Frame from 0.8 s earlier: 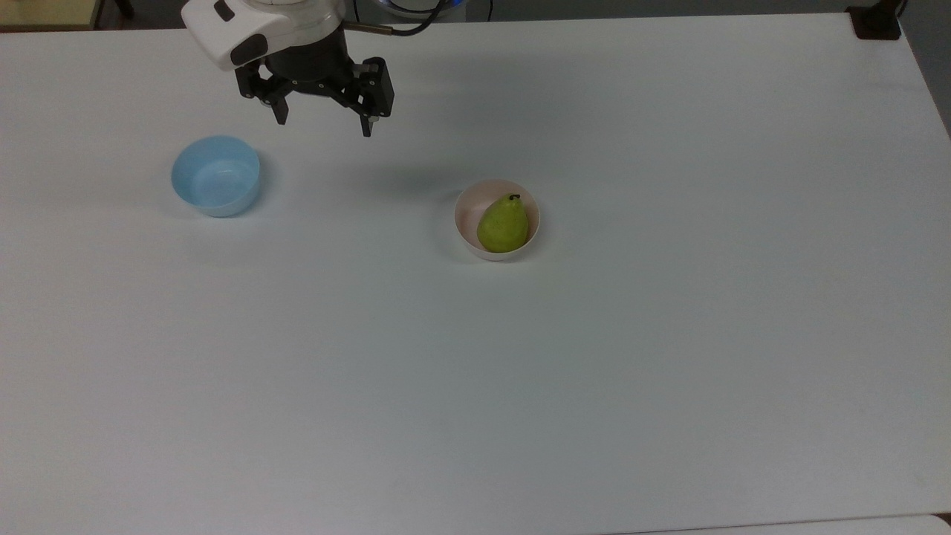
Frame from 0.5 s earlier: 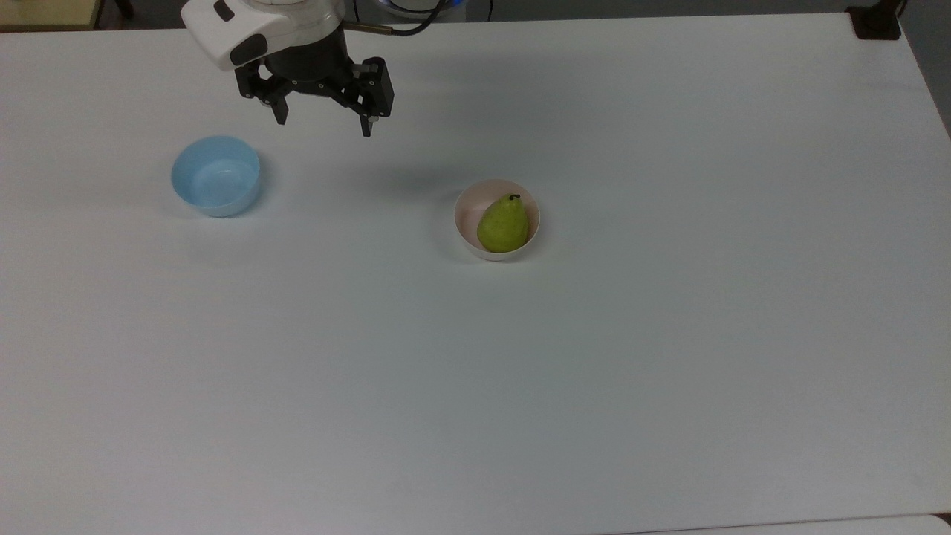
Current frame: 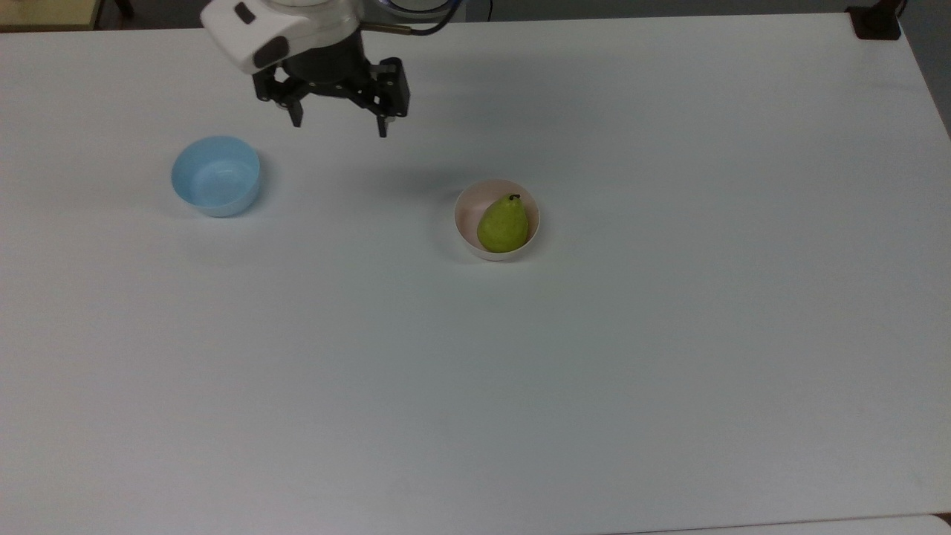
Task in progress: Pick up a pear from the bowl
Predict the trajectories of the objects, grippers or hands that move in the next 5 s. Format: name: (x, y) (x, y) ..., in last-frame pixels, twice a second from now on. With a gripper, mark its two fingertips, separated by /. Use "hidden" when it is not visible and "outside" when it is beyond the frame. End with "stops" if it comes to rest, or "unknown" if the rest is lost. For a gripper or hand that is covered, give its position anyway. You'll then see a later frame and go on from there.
green pear: (504, 224) (504, 224) (504, 224) (503, 224) (501, 222) (499, 212) (484, 189) (401, 180) (351, 201) (360, 227) (361, 229)
gripper: (300, 121)/(377, 131) (407, 139)/(482, 137) (454, 184)/(523, 177) (478, 223)/(540, 213) (484, 230)/(527, 224) (483, 228)/(522, 223) (470, 193)/(511, 189) (360, 182)/(405, 183) (326, 210)/(369, 211) (337, 235)/(380, 235) (314, 211)/(384, 217)

